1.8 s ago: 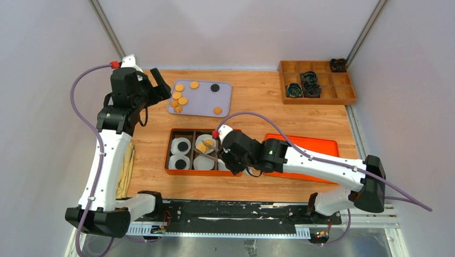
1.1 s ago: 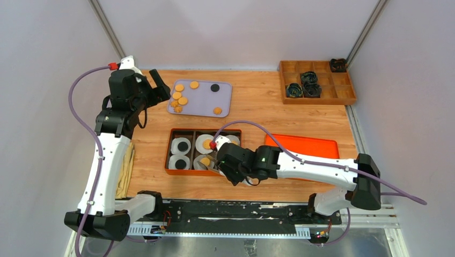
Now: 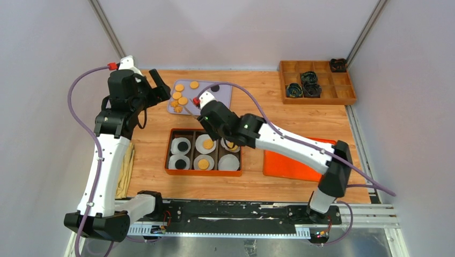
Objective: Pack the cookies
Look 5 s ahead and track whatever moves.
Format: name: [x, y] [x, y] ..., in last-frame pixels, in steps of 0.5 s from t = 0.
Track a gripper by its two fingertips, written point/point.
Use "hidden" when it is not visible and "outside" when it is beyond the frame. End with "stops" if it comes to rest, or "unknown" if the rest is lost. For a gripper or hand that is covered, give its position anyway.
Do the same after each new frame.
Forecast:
round black cookie: [215, 87] [215, 87] [210, 88] [207, 93] [207, 94] [208, 93] [211, 92] [220, 84] [227, 118] [228, 139] [230, 155]
metal tongs: [208, 124] [221, 102] [222, 100] [221, 103] [221, 105] [220, 106] [221, 105] [233, 98] [245, 132] [247, 152] [248, 167]
robot's right gripper: [210, 129]/[216, 124] [221, 107]/[227, 104] [224, 106]/[231, 103] [223, 109]/[230, 106] [223, 112]/[230, 110] [220, 113]/[227, 110] [221, 112]/[228, 109] [234, 104]/[241, 101] [252, 142]/[258, 138] [251, 175]/[257, 169] [253, 180]/[259, 175]

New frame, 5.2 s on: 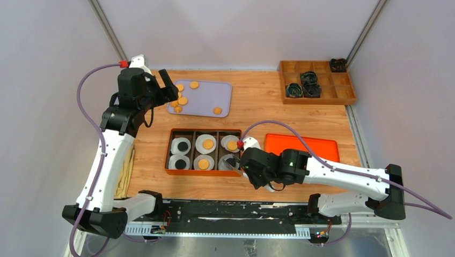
metal tongs: [249, 174] [249, 170] [248, 166] [252, 150] [262, 111] [263, 90] [261, 89] [261, 93] stops
robot's left gripper: [156, 95]/[177, 88] [155, 94]/[176, 88] [154, 93]/[176, 87] [154, 92]/[176, 86] [158, 89]/[179, 84] [158, 89]/[180, 84] [160, 90]/[181, 85] [164, 92]/[186, 88] [166, 88]/[188, 84] [172, 88]/[193, 85] [174, 89]/[195, 86]
robot's right gripper: [252, 180]/[258, 175] [252, 179]/[258, 174] [251, 179]/[259, 173] [256, 165]/[262, 161] [268, 119]/[275, 118] [258, 97]/[264, 96] [261, 106]/[266, 105] [260, 104]/[268, 103] [259, 103]/[272, 100] [281, 119]/[296, 119] [320, 150]/[335, 156]

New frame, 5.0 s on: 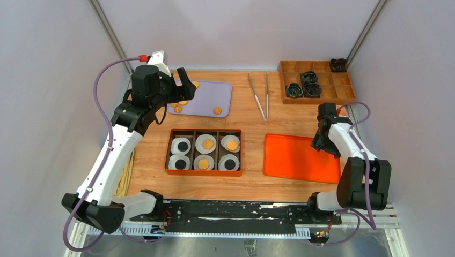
metal tongs: [260, 96] [260, 96] [260, 96] [260, 96] [260, 96] [260, 96] [260, 96] [260, 96] [261, 94] [267, 86] [268, 84]
flat orange lid: [302, 158] [302, 158] [302, 158] [300, 155] [298, 151] [292, 146] [287, 141] [284, 138] [283, 136] [282, 125] [287, 117]
robot's left gripper: [174, 89]/[195, 86] [175, 89]/[196, 87] [178, 90]/[199, 88] [178, 90]/[199, 88] [177, 91]/[197, 88] [175, 91]/[196, 88] [175, 91]/[196, 88] [175, 91]/[196, 89] [175, 91]/[196, 89] [176, 91]/[197, 89] [184, 90]/[204, 88]
robot's right gripper: [321, 151]/[336, 157] [326, 158]/[340, 166] [330, 162]/[343, 171] [320, 152]/[327, 156] [303, 138]/[311, 141] [284, 122]/[291, 124] [302, 114]/[312, 117] [314, 134]/[323, 137] [316, 134]/[318, 135] [316, 137]/[316, 137] [321, 126]/[321, 126]

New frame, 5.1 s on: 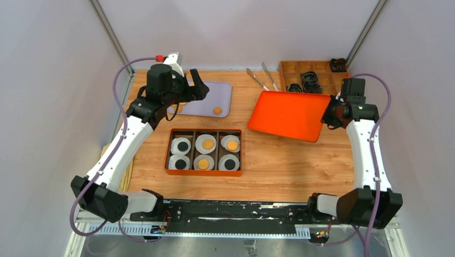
flat orange lid: [289, 116] [272, 92] [263, 90] [260, 92] [256, 82] [251, 65] [245, 70] [246, 72] [242, 72] [244, 73] [249, 82]
robot's left gripper: [189, 90]/[208, 88] [211, 89]/[220, 89] [221, 89]/[231, 90] [227, 86]/[229, 87] [222, 93]/[225, 93] [223, 57]/[226, 57] [220, 71]/[223, 70] [219, 70]/[222, 69] [217, 68]/[222, 66] [194, 57]/[211, 54] [189, 78]/[206, 75]
robot's right gripper: [323, 121]/[323, 121] [313, 103]/[313, 103] [304, 100]/[304, 100] [295, 100]/[301, 102] [295, 91]/[312, 92] [257, 110]/[273, 101] [254, 106]/[267, 99] [257, 102]/[267, 98] [257, 103]/[260, 101] [270, 101]/[273, 99] [267, 100]/[269, 100]

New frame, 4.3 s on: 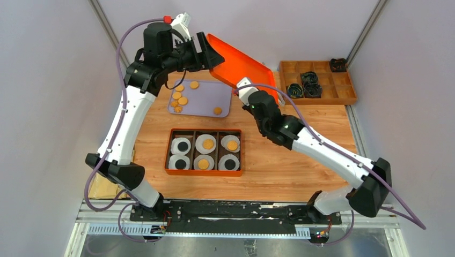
flat orange lid: [242, 69] [247, 78] [252, 88] [248, 86] [244, 85] [235, 87] [225, 89] [219, 90] [219, 88] [211, 81] [204, 73]
robot's left gripper: [208, 61]/[223, 58] [183, 63]/[201, 61] [192, 88]/[208, 85] [194, 93]/[210, 92] [197, 90]/[212, 90] [199, 91]/[213, 92] [198, 86]/[212, 86] [205, 79]/[208, 79] [203, 76]/[206, 76] [195, 64]/[198, 62] [188, 55]/[191, 54]
robot's right gripper: [262, 99]/[264, 97] [279, 96]/[282, 96] [264, 100]/[265, 101] [265, 90]/[264, 92] [264, 93]/[263, 94] [260, 91]/[259, 92] [239, 99]/[238, 101] [236, 99]/[233, 105] [246, 98]/[242, 107] [235, 112]/[232, 120] [218, 106]/[212, 116]

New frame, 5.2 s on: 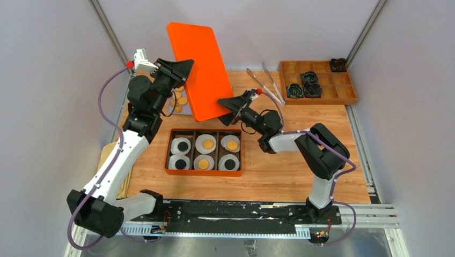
round black cookie: [230, 164] [230, 164] [230, 164] [230, 164] [230, 164] [230, 164] [230, 164] [230, 164] hidden hidden [251, 163]
flat orange lid: [201, 71] [201, 74] [201, 78] [200, 82] [222, 98] [219, 119] [200, 142] [201, 145] [208, 146] [216, 144] [224, 143]
orange compartment box with paper cups: [204, 152] [204, 152] [204, 152] [204, 152] [204, 152] [204, 152] [204, 152] [205, 152] [209, 153] [217, 152] [225, 151]
robot's left gripper: [190, 61]/[192, 59] [189, 70]/[191, 68] [181, 86]/[192, 83] [181, 94]/[193, 91] [156, 71]/[173, 67] [168, 101]/[181, 97] [165, 106]/[178, 102] [169, 123]/[180, 120] [180, 139]/[189, 137] [185, 143]/[193, 141] [187, 143]/[195, 141]
robot's right gripper: [217, 100]/[211, 110] [215, 99]/[211, 106] [234, 79]/[230, 86] [227, 87]/[227, 88] [245, 96]/[246, 97] [243, 111]/[243, 112] [220, 134]/[221, 135] [222, 138]/[223, 138] [229, 139]/[231, 142] [231, 138]/[236, 143] [241, 133]/[249, 136]

